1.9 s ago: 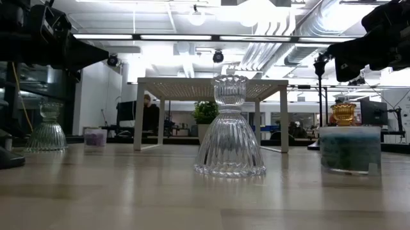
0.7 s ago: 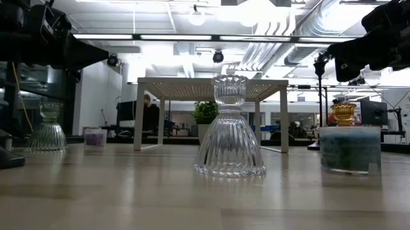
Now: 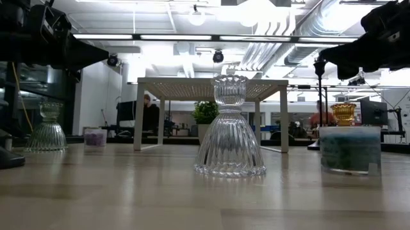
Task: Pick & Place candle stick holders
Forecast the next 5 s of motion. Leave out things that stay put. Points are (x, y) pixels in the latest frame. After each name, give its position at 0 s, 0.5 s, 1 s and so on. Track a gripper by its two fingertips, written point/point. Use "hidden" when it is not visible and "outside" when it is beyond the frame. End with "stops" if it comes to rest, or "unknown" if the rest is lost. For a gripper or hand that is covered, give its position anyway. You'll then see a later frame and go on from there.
tall black candlestick holder: (320, 106) (320, 106) (320, 106) (320, 106) (320, 106) (320, 106) (320, 106) (320, 106) (320, 106) (321, 106) (318, 95)
robot's right gripper: (320, 56)/(320, 56) (318, 54)/(318, 54) (317, 60)/(317, 60) (313, 82)/(313, 82) (317, 91)/(317, 91) (321, 103)/(321, 103) (318, 97)/(326, 100) (311, 87)/(321, 88) (311, 86)/(321, 88) (316, 86)/(319, 87) (312, 80)/(313, 80)

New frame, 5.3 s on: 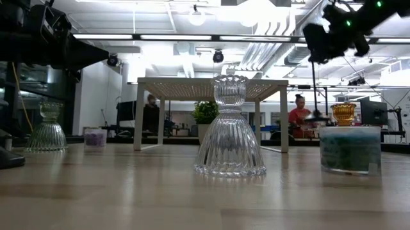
tall black candlestick holder: (314, 81) (281, 64) (247, 47) (244, 53) (243, 56) (236, 54) (215, 51) stops
robot's right gripper: (307, 59)/(307, 59) (276, 26)/(276, 26) (244, 28)/(244, 28) (241, 37)/(242, 37) (241, 42)/(241, 42) (233, 39)/(234, 39) (212, 38)/(212, 38) (210, 39)/(210, 39) (211, 42)/(211, 42) (212, 43)/(215, 45) (210, 40)/(217, 44)

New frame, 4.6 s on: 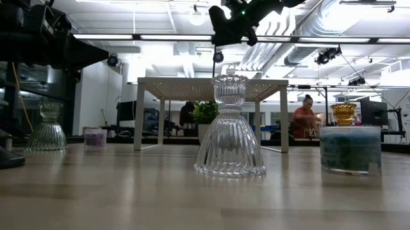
robot's right gripper: (212, 43)/(215, 45) (210, 38)/(217, 42) (217, 32)/(226, 36) (256, 22)/(264, 29) outside/(366, 10) outside outside outside outside outside outside

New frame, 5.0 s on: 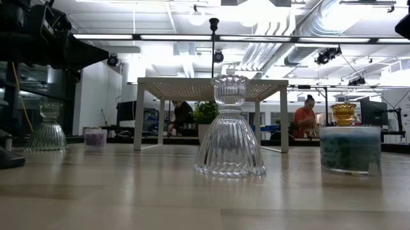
shorter black candlestick holder: hidden hidden (396, 49) (318, 13) (245, 25) (240, 33) (240, 45) (244, 54) stops
robot's right gripper: outside outside outside outside (247, 2)/(247, 3) (238, 17)/(239, 17) (238, 39)/(238, 39) (243, 48)/(244, 49) (240, 51)/(241, 51) stops

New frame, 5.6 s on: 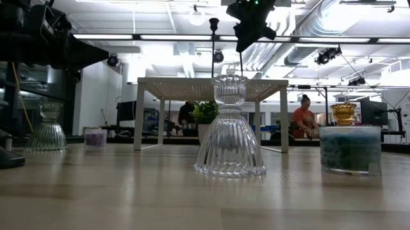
robot's right gripper: (237, 51)/(237, 52) (236, 51)/(236, 51) (236, 51)/(237, 51) (237, 51)/(237, 51) (235, 54)/(235, 54) (234, 54)/(237, 56) (239, 51)/(246, 53) (252, 43)/(257, 48) (276, 49)/(280, 59) (308, 36)/(305, 52) (322, 38)/(315, 53)

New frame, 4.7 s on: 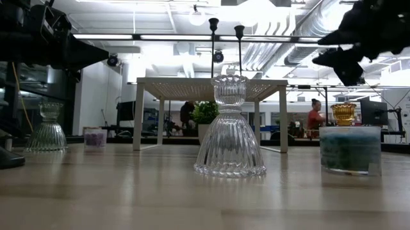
robot's left gripper: (108, 58)/(108, 58) (108, 58)/(108, 58) (108, 58)/(108, 58) (108, 58)/(108, 58) (108, 58)/(108, 58) (108, 58)/(108, 57) (104, 54)/(104, 54) (95, 37)/(90, 32) (64, 39)/(36, 17) (49, 41)/(11, 20) (19, 45)/outside
robot's right gripper: (318, 44)/(313, 60) (323, 36)/(315, 50) (342, 33)/(326, 47) (346, 46)/(329, 59) stops

